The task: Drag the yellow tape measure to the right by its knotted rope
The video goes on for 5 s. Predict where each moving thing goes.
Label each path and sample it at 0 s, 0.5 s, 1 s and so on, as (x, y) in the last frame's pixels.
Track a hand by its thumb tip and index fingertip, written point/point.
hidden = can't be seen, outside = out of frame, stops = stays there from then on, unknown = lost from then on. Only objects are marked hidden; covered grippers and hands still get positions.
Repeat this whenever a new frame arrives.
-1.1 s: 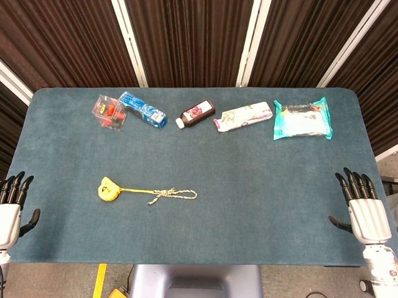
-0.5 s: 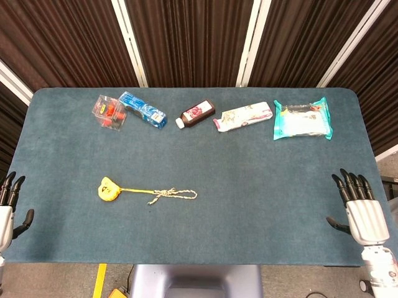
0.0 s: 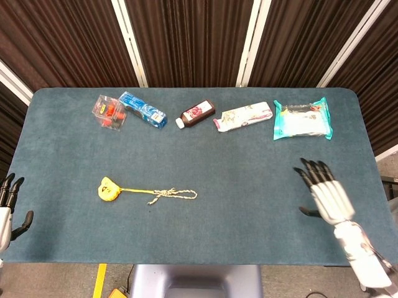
yellow tape measure: (111, 189) (111, 189) (111, 189) (111, 189) (111, 189) (111, 189) (111, 189) (111, 189) (111, 189) (115, 191) (139, 195)
knotted rope loop: (172, 195) (172, 195) (172, 195) (172, 195) (172, 195) (172, 195) (172, 195) (172, 195) (172, 195) (179, 191) (202, 184)
left hand: (31, 212)/(23, 178) (17, 212)/(3, 185) (9, 212)/(1, 184) (3, 213)/(0, 184) (1, 214)/(0, 184) (0, 214)/(0, 185) (0, 215)/(0, 186) outside outside outside outside
right hand: (300, 208)/(294, 168) (241, 192)/(223, 162) (209, 192)/(194, 172) (201, 199)/(188, 181) (200, 207)/(184, 186) (198, 205)/(186, 188) (196, 202)/(186, 189) (194, 202)/(186, 191) (194, 201)/(186, 191) (201, 193)/(194, 184) (225, 182)/(218, 172)

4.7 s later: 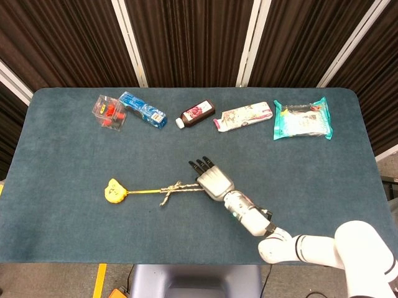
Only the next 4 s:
yellow tape measure: (117, 192) (150, 197) (182, 201) (208, 200) (228, 198) (237, 197) stops
knotted rope loop: (182, 189) (212, 181) (241, 173) (265, 165) (285, 162) (292, 161) (288, 169) stops
left hand: outside outside (9, 214)/(0, 184) (14, 213)/(0, 183) (16, 213)/(0, 183) (17, 212)/(1, 184) (16, 213)/(1, 183) (22, 213)/(13, 179) (35, 217)/(30, 183)
right hand: (205, 191)/(197, 181) (235, 178)/(229, 168) (264, 166)/(259, 154) (287, 156)/(283, 144) (308, 153)/(305, 140) (312, 154)/(309, 137) (303, 173)/(297, 129) (330, 195)/(336, 150) (348, 209)/(361, 167)

